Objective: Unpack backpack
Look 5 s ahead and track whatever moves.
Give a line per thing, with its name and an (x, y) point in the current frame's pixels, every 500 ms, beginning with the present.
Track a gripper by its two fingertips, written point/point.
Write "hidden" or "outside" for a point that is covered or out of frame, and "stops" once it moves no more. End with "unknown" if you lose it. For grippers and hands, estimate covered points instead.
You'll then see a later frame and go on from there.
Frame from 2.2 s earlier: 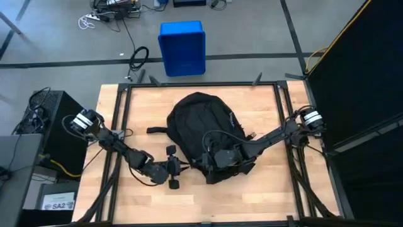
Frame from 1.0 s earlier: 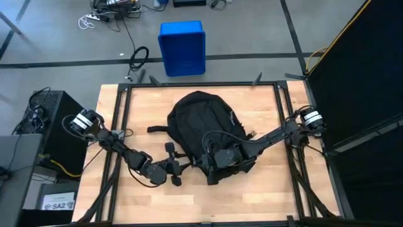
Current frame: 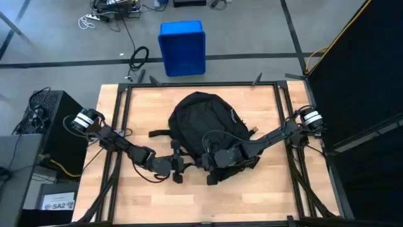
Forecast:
left gripper: (195, 164)/(193, 154) (196, 163)/(194, 154) (197, 161)/(195, 153) (195, 153)/(193, 150) (195, 152)/(193, 149) (195, 150)/(193, 148) stops
right gripper: (194, 163)/(193, 161) (194, 164)/(193, 161) (193, 164)/(193, 161) (210, 180)/(212, 172) (206, 170)/(210, 160) (206, 169)/(209, 158) (204, 167)/(207, 158) (201, 166)/(206, 158) (198, 160)/(204, 154) (201, 158)/(204, 155) (204, 160)/(206, 158)

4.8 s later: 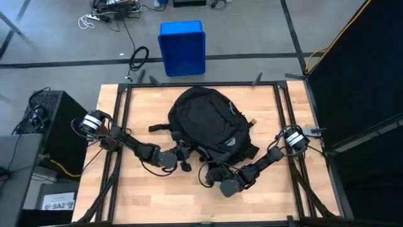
black backpack: (210, 128) (210, 128) (210, 128) (209, 129) (205, 130) (198, 130) (196, 132) stops
left gripper: (196, 148)/(194, 146) (195, 149)/(193, 146) (195, 149)/(193, 147) (192, 149)/(190, 147) (185, 150)/(184, 148) (178, 152)/(176, 149) (181, 156)/(179, 154) (192, 166)/(186, 160) (199, 172)/(192, 165) (205, 177)/(198, 168) (207, 173)/(201, 162)
right gripper: (203, 158)/(205, 156) (207, 163)/(209, 161) (211, 169)/(213, 167) (210, 171)/(213, 168) (207, 175)/(214, 168) (217, 172)/(227, 165) (219, 164)/(230, 158) (218, 165)/(227, 158) (219, 163)/(224, 159) stops

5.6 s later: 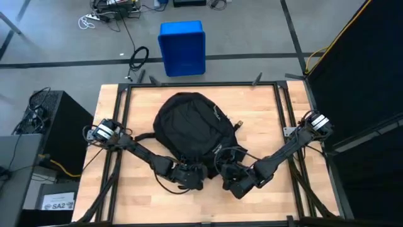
black backpack: (197, 134) (196, 131) (190, 142) (186, 152) (185, 153) (185, 150) (186, 146) (188, 145) (190, 146) (189, 147) (186, 148)
left gripper: (206, 166)/(204, 163) (207, 164)/(205, 161) (190, 173)/(188, 170) (181, 182)/(179, 180) (182, 183)/(180, 180) (185, 177)/(183, 175) (189, 172)/(187, 169) (190, 167)/(188, 165) (184, 159)/(182, 157) (182, 161)/(180, 158) (184, 170)/(182, 167)
right gripper: (220, 162)/(222, 160) (219, 161)/(222, 160) (221, 156)/(223, 153) (221, 148)/(223, 146) (220, 149)/(222, 147) (218, 156)/(221, 154) (217, 163)/(219, 161) (217, 163)/(220, 160) (220, 162)/(223, 160) (224, 162)/(226, 157) (227, 161)/(229, 153)

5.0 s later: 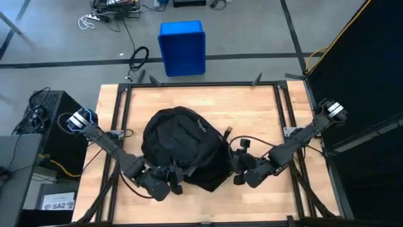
black backpack: (186, 148) (186, 148) (186, 149) (186, 150) (185, 150) (184, 148) (182, 140) (182, 138) (182, 138) (182, 138) (180, 135)
left gripper: (184, 170)/(182, 167) (185, 172)/(183, 169) (184, 174)/(182, 172) (183, 176)/(181, 174) (182, 178)/(180, 175) (181, 178)/(180, 175) (179, 172)/(178, 168) (185, 173)/(184, 164) (198, 169)/(196, 158) (210, 160)/(207, 151) (211, 150)/(209, 146)
right gripper: (227, 161)/(229, 153) (217, 143)/(221, 136) (221, 142)/(225, 133) (223, 143)/(226, 134) (222, 147)/(224, 140) (221, 156)/(222, 151) (221, 160)/(222, 157) (221, 157)/(221, 154) stops

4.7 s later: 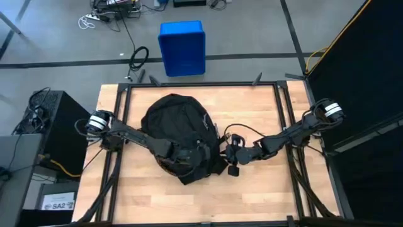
black backpack: (182, 138) (178, 134) (183, 144) (185, 145) (186, 146) (188, 147) (188, 147) (188, 147) (187, 147) (187, 149) (189, 143)
left gripper: (214, 156)/(211, 148) (209, 147)/(207, 144) (205, 166)/(205, 163) (204, 169)/(204, 166) (204, 171)/(204, 168) (203, 173)/(204, 170) (203, 173)/(204, 170) (203, 173)/(204, 170) (203, 174)/(203, 171) (201, 176)/(202, 173) (207, 170)/(207, 166)
right gripper: (220, 155)/(220, 153) (220, 155)/(220, 152) (220, 158)/(222, 151) (221, 158)/(222, 150) (221, 159)/(222, 149) (221, 158)/(222, 148) (222, 155)/(223, 146) (222, 154)/(223, 149) (226, 148)/(227, 145) (233, 138)/(234, 136) (220, 164)/(220, 161)

